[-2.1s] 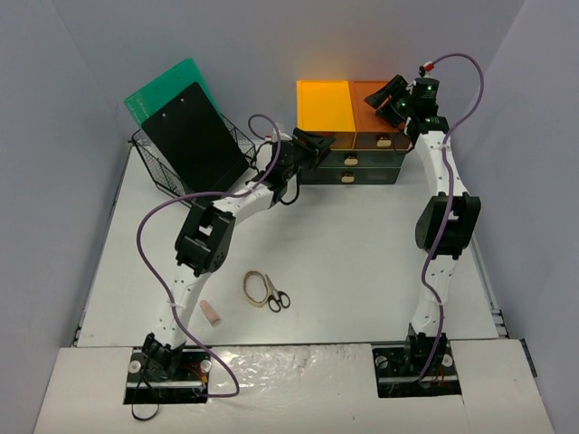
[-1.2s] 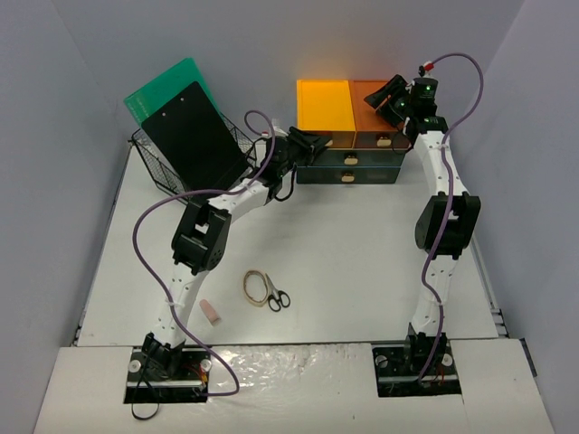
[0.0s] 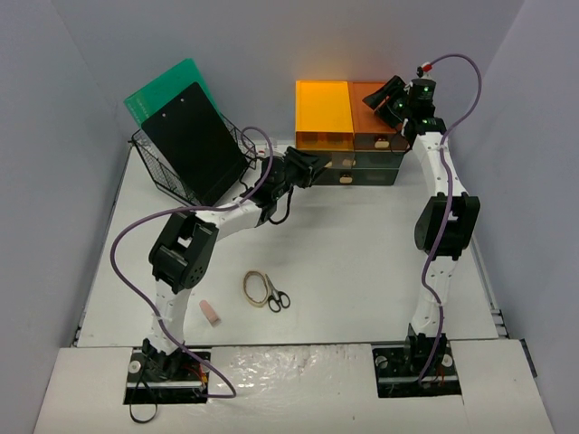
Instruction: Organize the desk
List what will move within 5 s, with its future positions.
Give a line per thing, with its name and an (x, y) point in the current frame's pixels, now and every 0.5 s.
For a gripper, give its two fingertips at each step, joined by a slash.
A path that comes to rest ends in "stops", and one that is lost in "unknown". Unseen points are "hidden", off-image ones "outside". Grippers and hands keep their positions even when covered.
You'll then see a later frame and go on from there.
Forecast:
robot's left gripper: (326, 162)/(328, 158) (326, 166)/(328, 162) (329, 181)/(335, 166) (321, 189)/(333, 176) (241, 273)/(263, 267) (216, 308)/(238, 302) (201, 313)/(222, 304) (205, 318)/(222, 308) (209, 314)/(218, 308) (215, 296)/(221, 293) (276, 202)/(283, 200)

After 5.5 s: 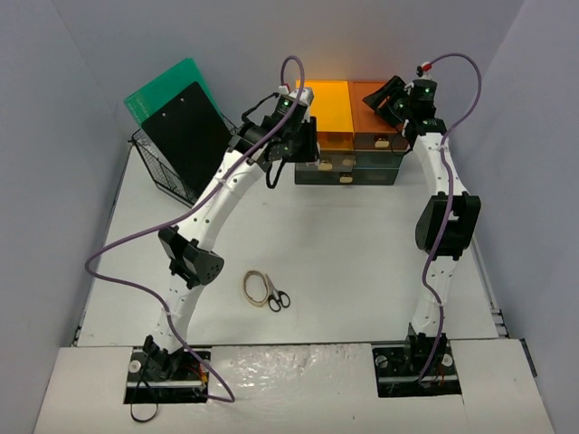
small clear drawer of yellow box: (325, 141) (325, 141) (325, 141) (325, 143) (325, 144) (325, 144) (325, 137) (324, 128) (324, 119) stops
pink eraser: (316, 153) (323, 147) (326, 142) (323, 147) (320, 155) (319, 156) hidden hidden hidden (320, 137) (320, 137)
robot's left gripper: (309, 157)/(315, 156) (319, 149)/(324, 150) (323, 141)/(327, 142) (320, 148)/(325, 150) (308, 136)/(326, 145) (302, 170)/(323, 181) (312, 201)/(333, 210) (320, 165)/(340, 173) (314, 156)/(333, 164) (322, 188)/(337, 202) (323, 172)/(340, 175)

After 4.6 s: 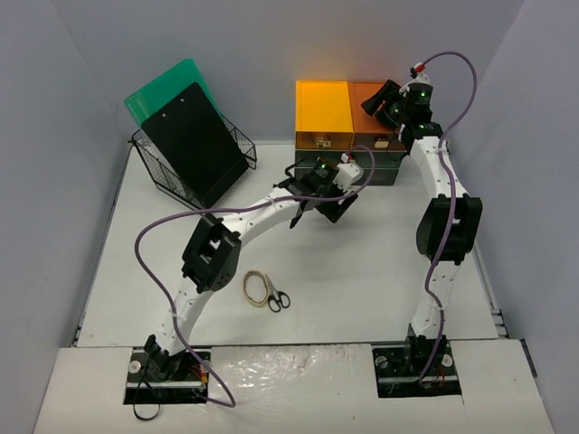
robot's left gripper: (325, 197)/(339, 211) (327, 163)/(342, 161) (348, 154)/(353, 142) (341, 175)/(347, 160) (330, 175)/(334, 158) (352, 170)/(353, 154) (349, 155)/(348, 139) (348, 165)/(346, 150) stops

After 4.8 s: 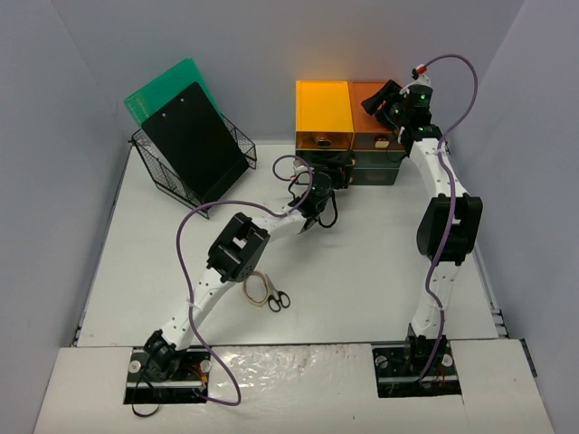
wide clear drawer of green box: (347, 137) (347, 137) (347, 137) (348, 137) (349, 151) (350, 164) stops
robot's left gripper: (351, 162)/(349, 150) (351, 161)/(350, 150) (349, 161)/(349, 156) (349, 162)/(348, 157) (350, 176)/(350, 172) (351, 190)/(351, 186) (356, 193)/(355, 182) (356, 213)/(360, 200) (275, 235)/(294, 229) (222, 300)/(242, 294) (230, 300)/(249, 293)

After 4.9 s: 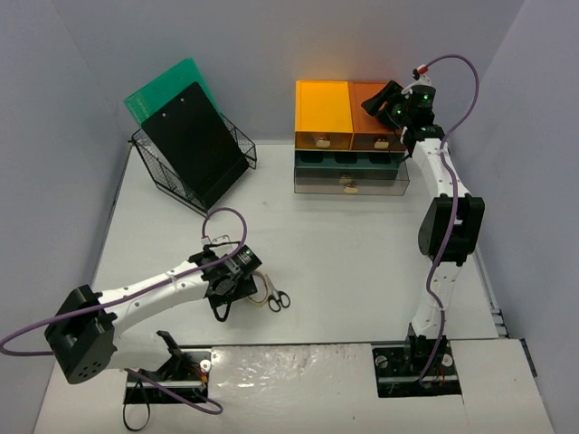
beige tape roll: (256, 288) (254, 289) (256, 290) (299, 227) (323, 181) (332, 167) (342, 168) (337, 159) (329, 156) (321, 164) (312, 170)
robot's left gripper: (226, 300)/(245, 293) (240, 298)/(245, 296) (243, 295)/(243, 295) (267, 240)/(267, 240) (313, 186)/(313, 186) (316, 170)/(316, 170) (331, 168)/(331, 168) (328, 152)/(328, 152) (316, 149)/(316, 149) (317, 165)/(317, 165) (300, 139)/(323, 160)

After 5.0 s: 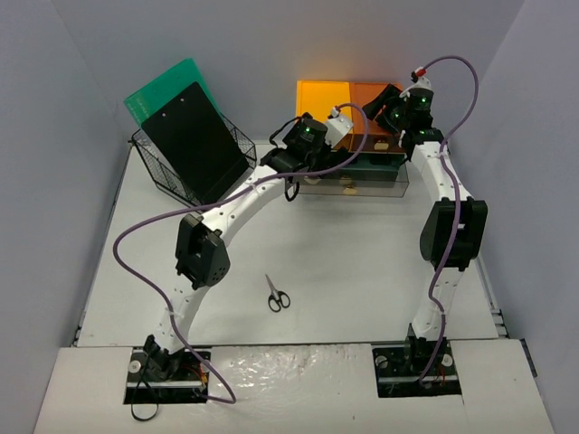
wide clear drawer of green box: (349, 166) (349, 166) (349, 165) (349, 159) (348, 145) (347, 138) stops
robot's left gripper: (300, 139)/(323, 160) (311, 176)/(336, 193) (323, 202)/(347, 215) (322, 177)/(346, 189) (310, 172)/(333, 181) (306, 186)/(329, 194) (333, 198)/(344, 183) (336, 192)/(338, 173) (342, 180)/(341, 163) (342, 186)/(341, 171) (344, 190)/(344, 176)

